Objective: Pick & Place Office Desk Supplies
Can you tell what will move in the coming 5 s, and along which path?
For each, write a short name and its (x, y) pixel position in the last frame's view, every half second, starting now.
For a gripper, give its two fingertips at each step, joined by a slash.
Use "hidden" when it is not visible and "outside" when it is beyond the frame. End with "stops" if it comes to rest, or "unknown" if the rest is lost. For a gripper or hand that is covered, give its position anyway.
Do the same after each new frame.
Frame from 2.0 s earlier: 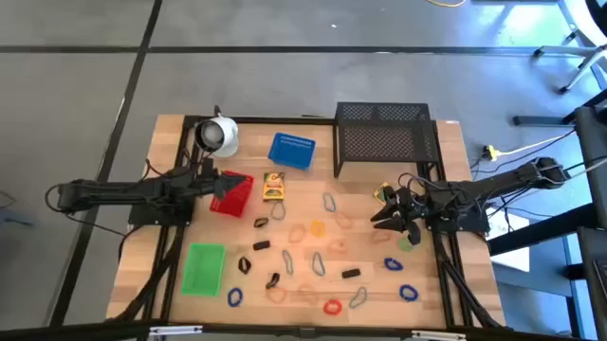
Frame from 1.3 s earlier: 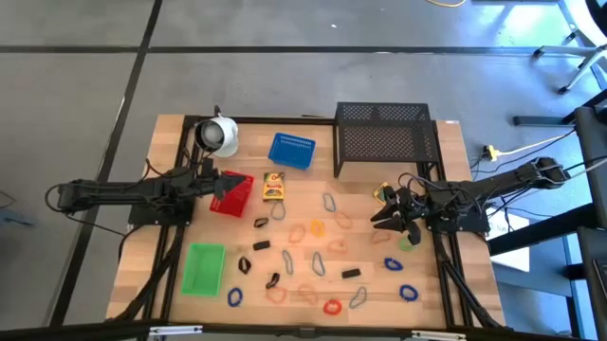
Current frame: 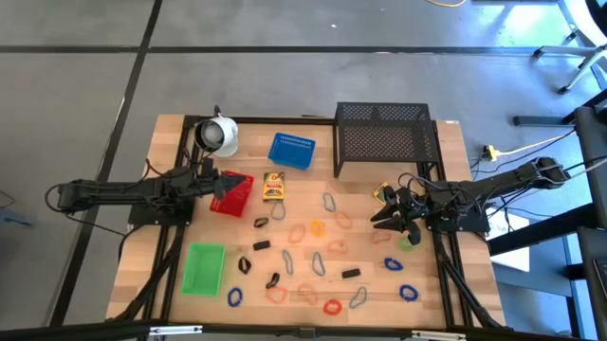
robot's left gripper: (246, 178)/(246, 178) (246, 178)/(246, 178) (246, 178)/(246, 178) (246, 178)/(246, 178) (246, 178)/(246, 178) (243, 170)/(244, 170) (238, 155)/(239, 155) (260, 180)/(261, 187) (273, 201)/(273, 210) (279, 218)/(277, 226) (279, 217)/(278, 224)
robot's right gripper: (374, 227)/(371, 221) (373, 226)/(370, 220) (371, 208)/(369, 202) (366, 198)/(368, 186) (366, 206)/(369, 195) (373, 199)/(377, 189) (371, 182)/(377, 174) stops

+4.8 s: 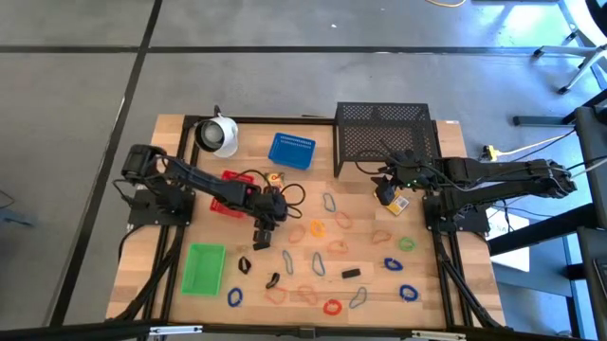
robot's left gripper: (280, 217)/(278, 225) (278, 219)/(278, 221) (293, 205)/(293, 205) (303, 144)/(303, 144) (296, 147)/(297, 147) (294, 144)/(297, 147) (290, 170)/(290, 177) (281, 199)/(280, 207) (278, 201)/(277, 207) (278, 198)/(278, 202) (277, 198)/(277, 198)

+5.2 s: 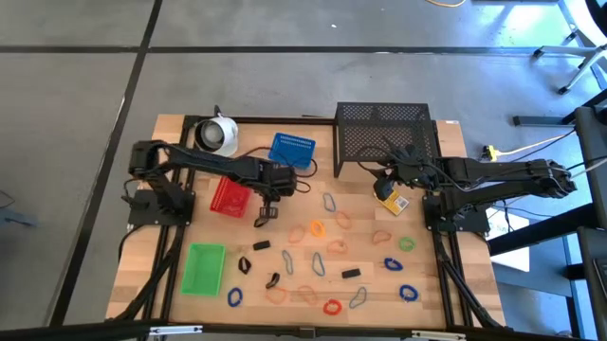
yellow crayon box: hidden (285, 183) hidden (235, 174) hidden hidden hidden hidden hidden hidden hidden
robot's left gripper: (279, 195)/(279, 195) (275, 176)/(275, 176) (243, 164)/(243, 164) (227, 171)/(227, 171) (228, 173)/(228, 173) (231, 178)/(231, 178) (235, 181)/(235, 181) (235, 183)/(235, 186) (233, 196)/(234, 202) (256, 207)/(256, 214) (262, 221)/(263, 232)

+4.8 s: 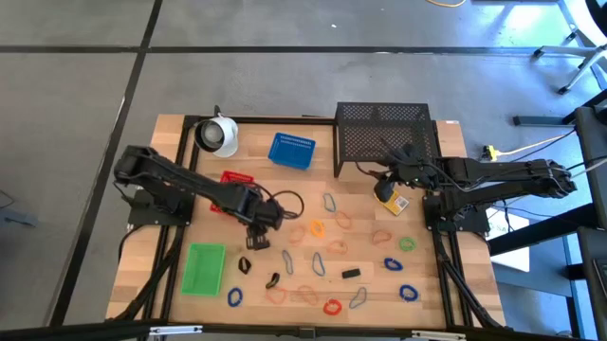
black hair tie: hidden hidden hidden (300, 181) (296, 164) hidden hidden hidden hidden (284, 158) (284, 158)
robot's left gripper: (260, 218)/(262, 228) (261, 217)/(263, 227) (264, 222)/(264, 222) (293, 201)/(293, 202) (298, 164)/(298, 165) (294, 147)/(294, 147) (291, 146)/(292, 147) (290, 143)/(294, 149) (296, 160)/(298, 168) (268, 225)/(268, 233) (261, 247)/(262, 256)
robot's right gripper: (370, 172)/(376, 162) (368, 179)/(373, 169) (368, 179)/(373, 169) (370, 172)/(376, 162) (372, 162)/(381, 155) (371, 165)/(379, 158) (367, 179)/(373, 172) stops

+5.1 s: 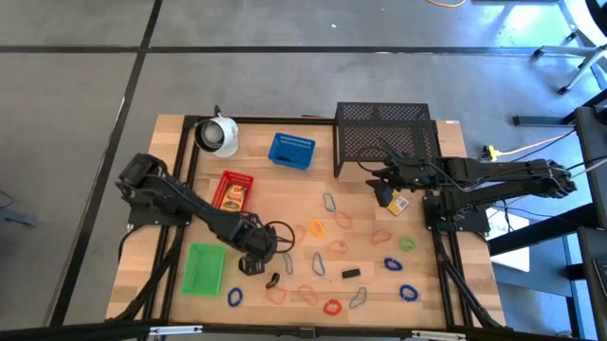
flat black hair tie: hidden hidden hidden (310, 176) (306, 152) hidden hidden hidden hidden hidden hidden
robot's left gripper: (262, 244)/(263, 253) (261, 241)/(261, 241) (270, 237)/(270, 237) (299, 196)/(299, 196) (306, 152)/(306, 152) (297, 138)/(297, 138) (294, 144)/(294, 144) (289, 146)/(291, 148) (291, 140)/(297, 145) (302, 135)/(307, 141) (302, 142)/(307, 150)
robot's right gripper: (366, 182)/(372, 175) (366, 182)/(372, 175) (366, 182)/(372, 175) (363, 180)/(369, 173) (358, 176)/(364, 169) (355, 165)/(359, 159) (355, 163)/(360, 156) (355, 163)/(360, 155) (355, 166)/(359, 158) (381, 221)/(383, 212) (384, 235)/(382, 223)

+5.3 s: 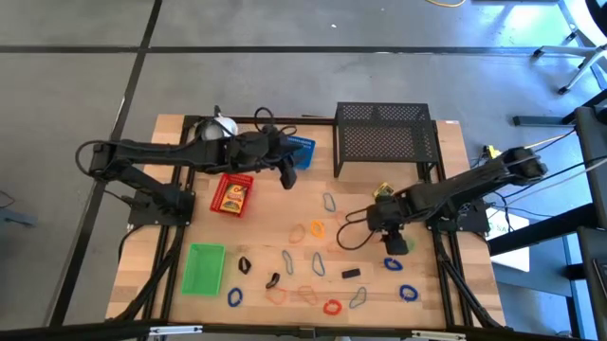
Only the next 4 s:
salmon hair tie: (381, 237) hidden hidden hidden (343, 177) (342, 172) (340, 163) stops
robot's left gripper: (303, 147)/(307, 155) (305, 156)/(308, 164) (303, 154)/(307, 163) (298, 147)/(303, 155) (302, 154)/(308, 167) (326, 159)/(330, 174) (338, 157)/(343, 171) (340, 159)/(341, 160) (339, 160)/(339, 160)
robot's right gripper: (382, 242)/(379, 230) (381, 248)/(378, 237) (378, 241)/(378, 240) (374, 232)/(374, 232) (354, 186)/(354, 185) (341, 160)/(341, 160) (338, 156)/(338, 156) (336, 162)/(336, 162) (337, 168)/(339, 159)

